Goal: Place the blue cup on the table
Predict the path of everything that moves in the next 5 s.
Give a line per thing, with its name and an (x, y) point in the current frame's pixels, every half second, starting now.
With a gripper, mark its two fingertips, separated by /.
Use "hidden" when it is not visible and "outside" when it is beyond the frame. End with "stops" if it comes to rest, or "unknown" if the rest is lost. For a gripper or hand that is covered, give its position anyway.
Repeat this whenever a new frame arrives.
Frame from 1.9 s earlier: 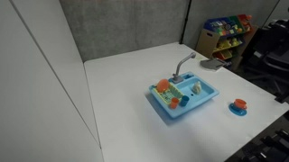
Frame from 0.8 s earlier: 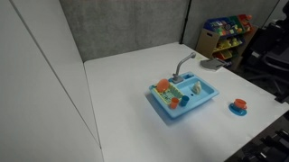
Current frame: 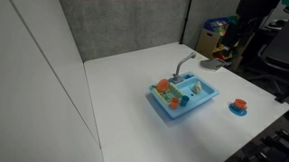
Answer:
gripper: (242, 47)/(226, 55) (231, 54)/(218, 62) (226, 60)/(213, 67) (226, 60)/(213, 67) (220, 64)/(209, 71) (217, 73)/(206, 80) (212, 81)/(202, 87) (208, 85)/(198, 92) (202, 86)/(192, 94) (198, 87)/(187, 94) (196, 89)/(185, 96)

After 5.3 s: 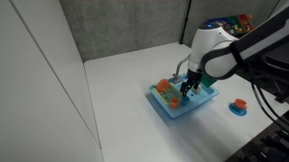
blue cup: (184, 101) (184, 101) (184, 101) (184, 101) (185, 100) (186, 99) (186, 95) (189, 89) (198, 83) (208, 78) (214, 76)
gripper: (195, 89)/(185, 95) (197, 90)/(186, 97) (197, 91)/(186, 98) (197, 92)/(186, 98) (193, 95)/(188, 99) (191, 96)/(188, 98) (189, 94)/(188, 94) (192, 87)/(191, 87) (201, 81)/(200, 81) (212, 77)/(211, 77) (220, 75)/(219, 75)

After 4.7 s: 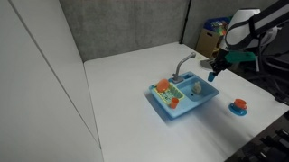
blue cup: (211, 77) (215, 75) (217, 73) (219, 72) (219, 72) (221, 77) (223, 82) (224, 86) (222, 88) (221, 89) (220, 90)
gripper: (215, 76)/(214, 76) (220, 75)/(219, 75) (220, 75)/(219, 75) (223, 71)/(222, 71) (223, 72)/(222, 72) (225, 75)/(224, 75) (227, 82)/(226, 81) (228, 86)/(227, 86) (225, 88)/(224, 88) (225, 89)/(224, 89) (229, 88)/(221, 87)

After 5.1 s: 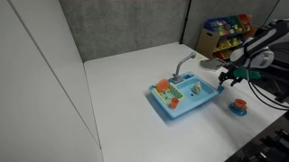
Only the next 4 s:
gripper: (231, 86)/(220, 85) (235, 77)/(223, 75) (236, 71)/(223, 71) (243, 69)/(229, 71) (251, 69)/(236, 72) (251, 70)/(237, 73) (253, 69)/(240, 73) (258, 66)/(246, 72) (266, 67)/(254, 73)

